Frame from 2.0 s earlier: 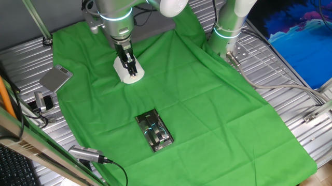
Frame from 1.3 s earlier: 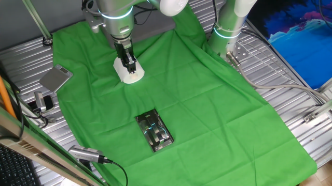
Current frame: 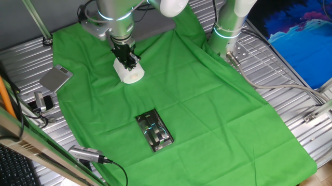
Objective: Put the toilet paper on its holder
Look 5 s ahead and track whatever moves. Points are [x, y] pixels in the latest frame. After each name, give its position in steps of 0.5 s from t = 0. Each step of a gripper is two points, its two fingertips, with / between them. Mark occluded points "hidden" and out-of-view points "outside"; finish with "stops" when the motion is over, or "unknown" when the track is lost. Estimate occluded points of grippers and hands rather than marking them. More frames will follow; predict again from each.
gripper: [129, 69]/[129, 68] [132, 69]/[126, 68] [133, 66]/[125, 67] [133, 61]/[124, 65] [135, 58]/[122, 63] [137, 58]/[120, 63] [137, 57]/[120, 63] [136, 56]/[120, 63] [137, 56]/[118, 64] [134, 57]/[115, 65] [135, 59]/[116, 67]

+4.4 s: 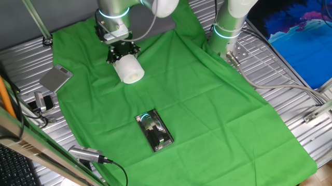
white toilet paper roll: [129, 69] [129, 69] [129, 69] [130, 69] [129, 69] [128, 67] [127, 60] [127, 57] [127, 56] [128, 56] [131, 63]
gripper: [134, 57]/[115, 65] [135, 59]/[116, 67] [136, 60]/[117, 69] [137, 62]/[118, 70] [136, 63]/[120, 69] [133, 61]/[119, 67] [132, 53]/[116, 58] [132, 49]/[116, 54] [132, 48]/[116, 54] [132, 48]/[117, 55] [134, 53]/[118, 60]

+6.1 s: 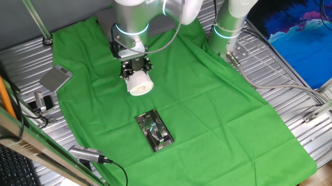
white toilet paper roll: [139, 82] [139, 82] [139, 81] [138, 89] [137, 99] [140, 103] [142, 106] [142, 106] [142, 106] [142, 106] [143, 108]
gripper: [145, 74]/[128, 79] [145, 73]/[129, 79] [144, 72]/[129, 80] [145, 76]/[130, 84] [143, 90]/[127, 97] [146, 95]/[130, 101] [147, 98]/[131, 104] stops

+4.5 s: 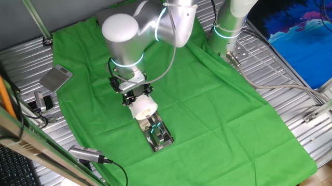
white toilet paper roll: [142, 106] [143, 108] [144, 110] [145, 112] [147, 115] [149, 119] [151, 123] [154, 127] [156, 129] stops
gripper: [147, 97]/[132, 105] [148, 99]/[132, 107] [149, 100]/[133, 108] [150, 103]/[134, 111] [153, 108]/[137, 115] [156, 113]/[140, 120] [158, 115]/[141, 122] [161, 119]/[144, 126] stops

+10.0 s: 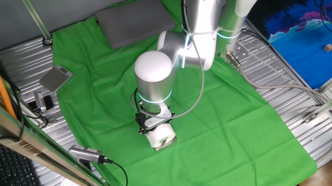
gripper: [168, 122]/[148, 133] [168, 122]/[148, 133] [168, 121]/[147, 132] [168, 120]/[147, 131] [169, 118]/[148, 129] [165, 110]/[145, 122] [161, 98]/[142, 111] [154, 88]/[136, 101] [153, 91]/[137, 99] [149, 95]/[142, 97] [142, 94]/[139, 95]

